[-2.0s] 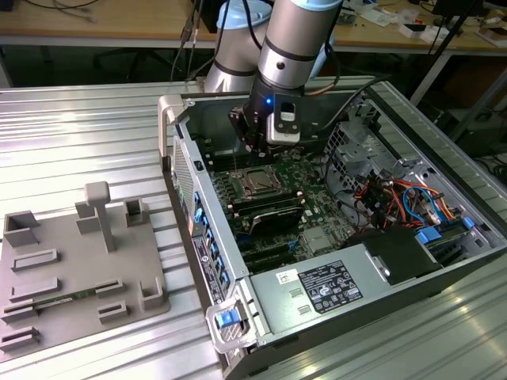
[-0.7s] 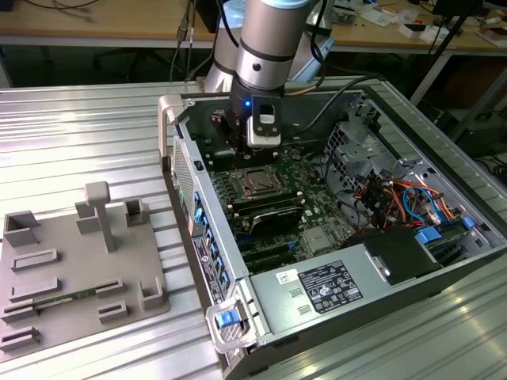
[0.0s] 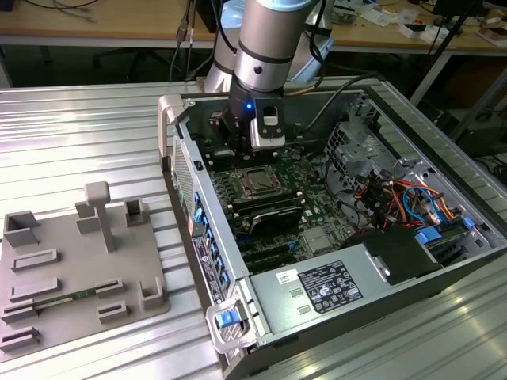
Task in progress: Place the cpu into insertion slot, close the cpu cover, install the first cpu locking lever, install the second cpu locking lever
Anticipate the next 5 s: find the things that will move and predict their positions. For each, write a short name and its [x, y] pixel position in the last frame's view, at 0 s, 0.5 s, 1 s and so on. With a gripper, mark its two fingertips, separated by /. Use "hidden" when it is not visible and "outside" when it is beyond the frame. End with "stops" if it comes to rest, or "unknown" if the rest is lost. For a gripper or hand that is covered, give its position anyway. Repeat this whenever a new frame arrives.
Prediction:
gripper: [240, 163]/[240, 162] [235, 163]/[235, 163] [232, 160]/[232, 160] [230, 159]/[230, 159] [228, 155]/[228, 155] [229, 153]/[228, 153] [229, 154]/[228, 154] [229, 154]/[228, 154] [228, 155]/[228, 155] [230, 155]/[230, 155] [237, 154]/[237, 154]

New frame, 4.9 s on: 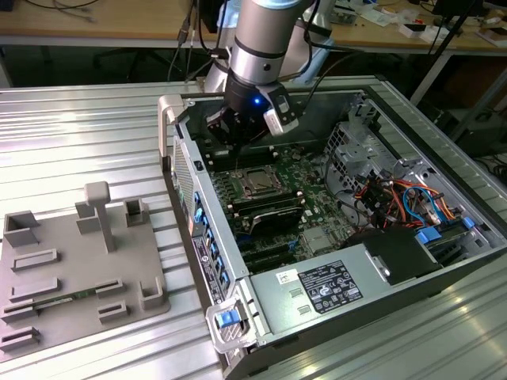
metal cpu locking lever: [238, 160] [241, 160] [244, 161] [248, 161] [250, 161] stops
gripper: [236, 154]/[236, 154] [239, 151]/[239, 151] [246, 151]/[246, 151] [251, 151]/[250, 151] [253, 150]/[253, 150] [257, 150]/[257, 150] [257, 150]/[257, 150] [257, 150]/[257, 150] [257, 150]/[257, 150] [259, 150]/[259, 150] [261, 153]/[261, 153]

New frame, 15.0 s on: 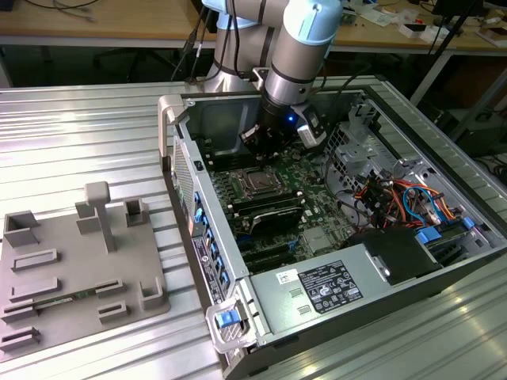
gripper: [263, 161]/[263, 162] [263, 161]/[263, 161] [263, 159]/[263, 159] [264, 159]/[263, 159] [264, 159]/[263, 159] [264, 159]/[263, 159] [264, 159]/[264, 160] [274, 160]/[273, 160] [276, 164]/[276, 164] [278, 168]/[278, 168] [280, 170]/[280, 171]

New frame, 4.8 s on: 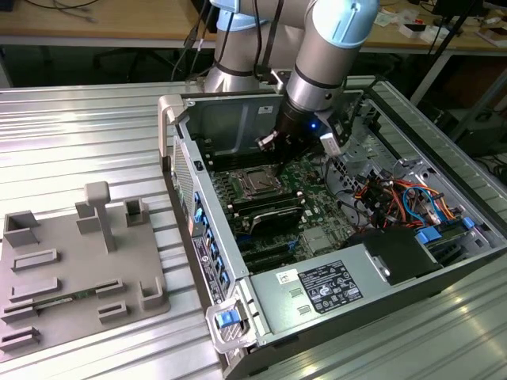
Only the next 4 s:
gripper: [279, 169]/[279, 169] [281, 173]/[281, 173] [283, 175]/[283, 175] [286, 178]/[285, 178] [284, 181]/[284, 181] [279, 182]/[279, 182] [275, 183]/[275, 183] [269, 185]/[269, 185] [264, 186]/[264, 186]

